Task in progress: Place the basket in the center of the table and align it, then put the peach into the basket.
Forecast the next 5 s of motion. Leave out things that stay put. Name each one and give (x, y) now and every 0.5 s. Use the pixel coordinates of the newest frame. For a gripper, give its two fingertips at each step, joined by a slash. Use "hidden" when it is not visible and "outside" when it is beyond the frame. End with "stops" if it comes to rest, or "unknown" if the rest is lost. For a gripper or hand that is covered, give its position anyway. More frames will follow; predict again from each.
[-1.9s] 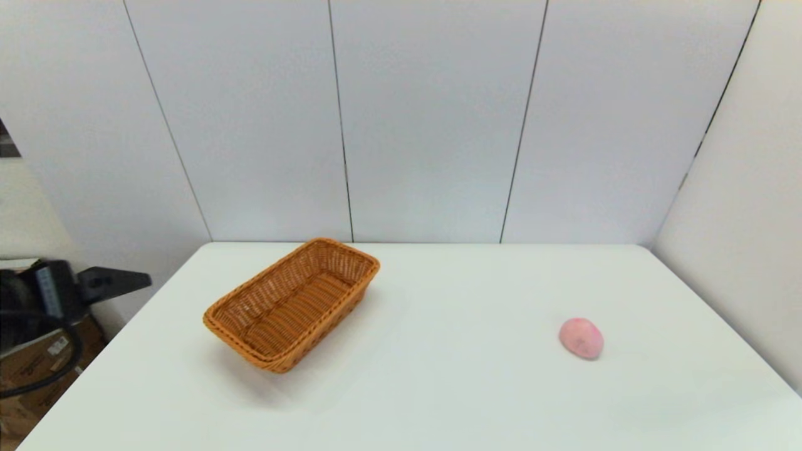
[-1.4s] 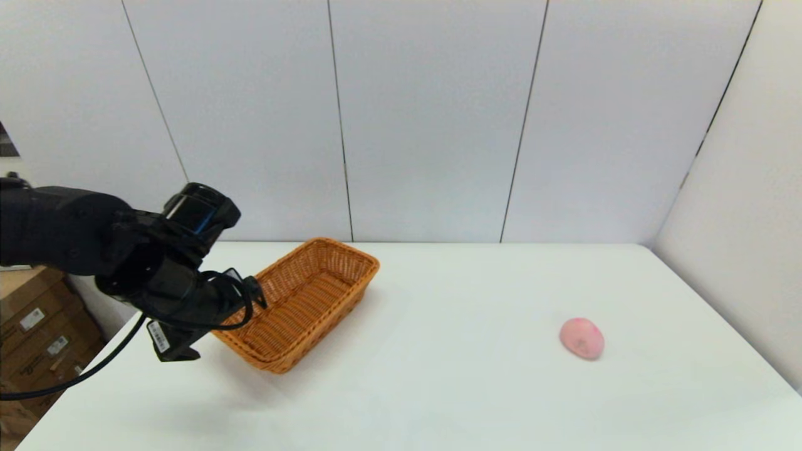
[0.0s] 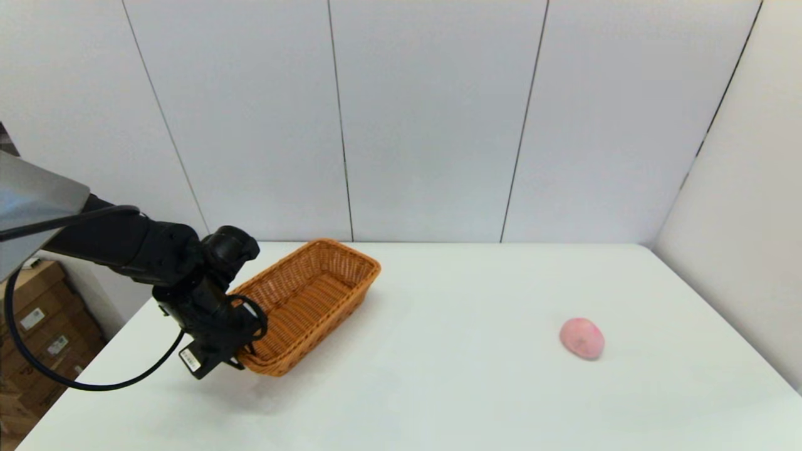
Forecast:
brown wicker basket: (294, 307) (341, 303) (387, 300) (416, 325) (431, 369) (439, 380) stops
left gripper: (243, 368)/(256, 355) (273, 358)/(286, 346) (304, 347)/(317, 338) (322, 360)/(336, 352) (332, 388)/(346, 382) (304, 379)/(342, 367) (199, 329)/(257, 315) (123, 348)/(129, 338) (45, 450)/(45, 443) outside outside

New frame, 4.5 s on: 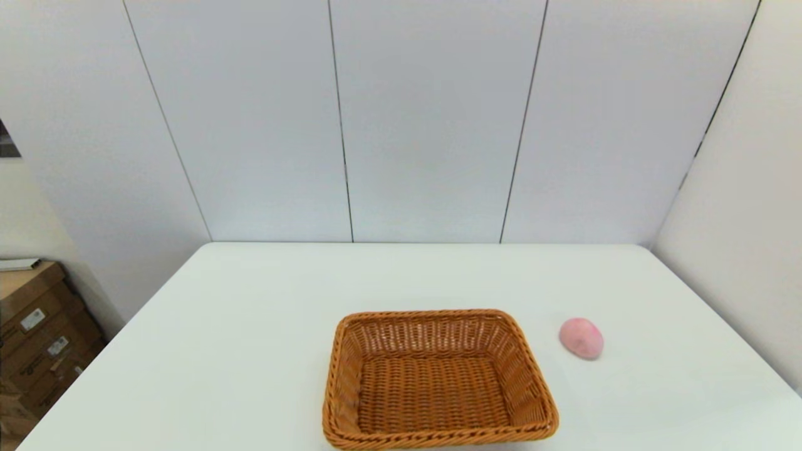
pink peach: (581, 338) (581, 338) (581, 338) (581, 338) (582, 338) (583, 337) (584, 336) (572, 324) (536, 320) (503, 347) (470, 378)
right gripper: outside outside outside (622, 314)/(633, 306) (581, 322)/(612, 310) (578, 327)/(607, 317) (576, 331)/(601, 324) (562, 317)/(586, 310) (525, 311)/(548, 303) (487, 326)/(514, 314) (449, 343)/(480, 328)

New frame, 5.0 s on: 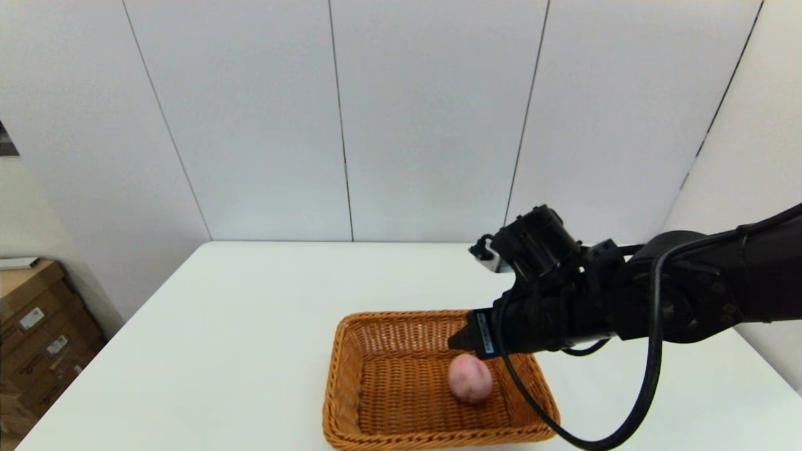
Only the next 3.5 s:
right gripper: (449, 343)/(480, 328) (537, 287)/(554, 278) (630, 269)/(642, 262) (648, 263)/(650, 258) outside outside outside outside

